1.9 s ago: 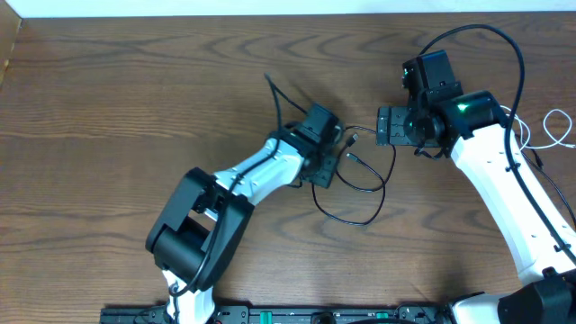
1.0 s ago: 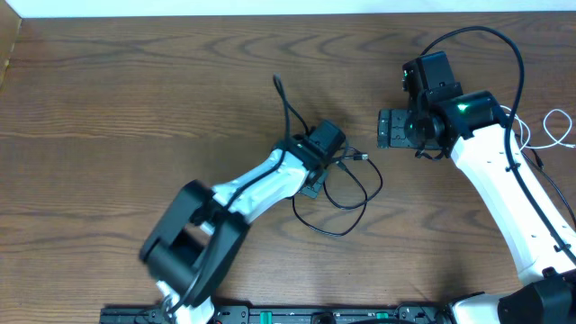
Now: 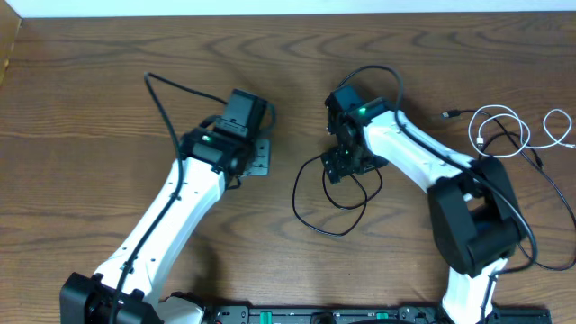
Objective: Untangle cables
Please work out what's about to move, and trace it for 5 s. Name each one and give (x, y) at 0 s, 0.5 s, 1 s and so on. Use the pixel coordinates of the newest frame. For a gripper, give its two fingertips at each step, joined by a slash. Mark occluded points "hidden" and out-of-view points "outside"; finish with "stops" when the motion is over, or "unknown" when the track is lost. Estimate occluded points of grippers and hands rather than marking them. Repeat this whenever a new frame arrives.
short black cable: (338, 190) (338, 190) (333, 189) (335, 183) (385, 163) (460, 148) (481, 151) (485, 157) (486, 158) (488, 158) (508, 159)
white cable: (519, 131) (519, 131) (519, 131) (519, 131) (519, 131) (521, 129) (522, 124) (521, 122) (521, 121) (521, 120) (526, 117)
robot's left gripper: (245, 155)/(260, 156) (235, 158)/(252, 158) (235, 158)/(253, 158) (236, 159)/(253, 159) (237, 161)/(254, 161) stops
robot's right gripper: (333, 176)/(365, 166) (327, 179)/(357, 168) (338, 180)/(346, 177) (345, 182)/(345, 182) (465, 109)/(465, 109) outside outside (514, 106)/(540, 124) (426, 118)/(451, 124) (423, 128)/(440, 135) (443, 137)/(443, 137)

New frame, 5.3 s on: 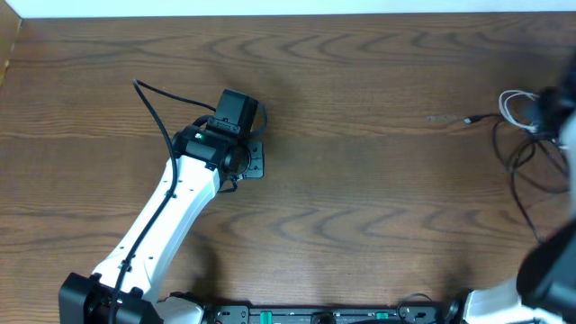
short black cable: (535, 159) (521, 155) stops
robot's left gripper: (235, 164)/(254, 163) (235, 163)/(255, 162) (237, 149)/(266, 146) (214, 143)/(251, 139) (196, 185)/(229, 170) (183, 209)/(225, 197) (156, 224)/(206, 218) (162, 244)/(210, 236) stops
robot's right gripper: (562, 121)/(562, 121) (574, 111)/outside (502, 86)/(535, 114) (406, 107)/(451, 103) (429, 139)/(473, 151) (440, 167)/(487, 176) (459, 190)/(516, 197) (452, 218)/(506, 226) (448, 218)/(503, 224) (443, 179)/(503, 172) (442, 171)/(505, 166)

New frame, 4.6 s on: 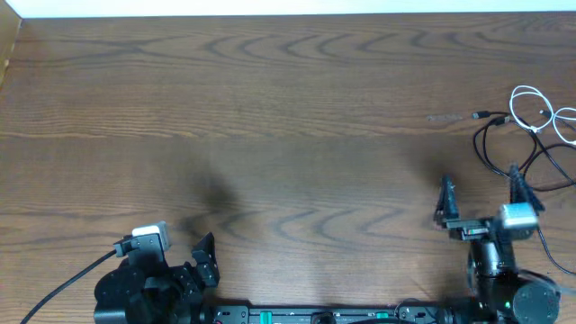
robot's left gripper: (162, 244)/(210, 237) (162, 244)/(210, 237) (162, 244)/(210, 237) (162, 244)/(210, 237) (162, 244)/(210, 237) (162, 244)/(210, 237) (159, 236)/(207, 229) (165, 204)/(212, 201) (166, 179)/(212, 178) (165, 183)/(212, 183) (165, 183)/(212, 183)
robot's right gripper: (444, 175)/(506, 168) (436, 172)/(497, 165) (421, 185)/(473, 177) stops

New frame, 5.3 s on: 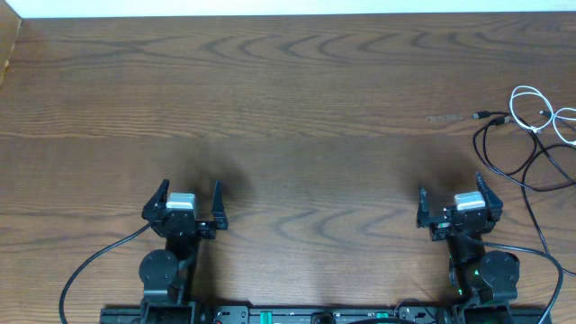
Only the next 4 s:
robot's left gripper: (170, 182)/(217, 184) (168, 183)/(216, 184) (179, 179)/(226, 187) (184, 179)/(231, 188) stops

